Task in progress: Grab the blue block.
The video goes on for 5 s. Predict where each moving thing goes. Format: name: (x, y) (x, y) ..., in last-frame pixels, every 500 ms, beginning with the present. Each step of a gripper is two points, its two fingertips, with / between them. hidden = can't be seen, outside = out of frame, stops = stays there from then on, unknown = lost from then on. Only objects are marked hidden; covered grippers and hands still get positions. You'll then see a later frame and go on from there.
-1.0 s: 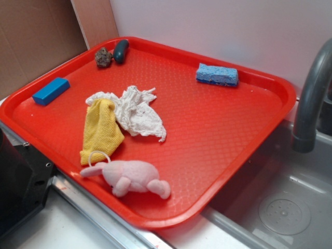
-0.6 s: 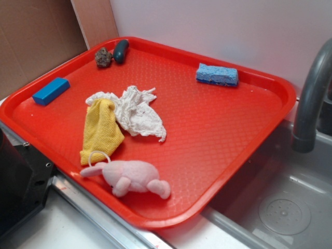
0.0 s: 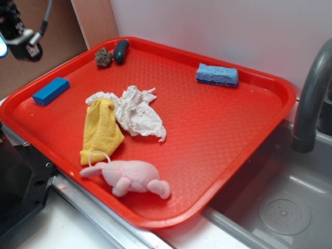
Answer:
blue rectangular block: (51, 91) (51, 91) (51, 91) (51, 91) (49, 98) (47, 105) (47, 105) (47, 105) (46, 105) (36, 88) (30, 46)
robot's right gripper: (10, 63)/(38, 67) (24, 88)/(50, 93) (29, 91)/(55, 96) (49, 90)/(71, 98) (51, 100)/(65, 103) (44, 84)/(50, 85) (38, 85)/(51, 88) (45, 107)/(68, 112) (40, 111)/(60, 119) (38, 97)/(54, 104) (26, 26)/(42, 30)

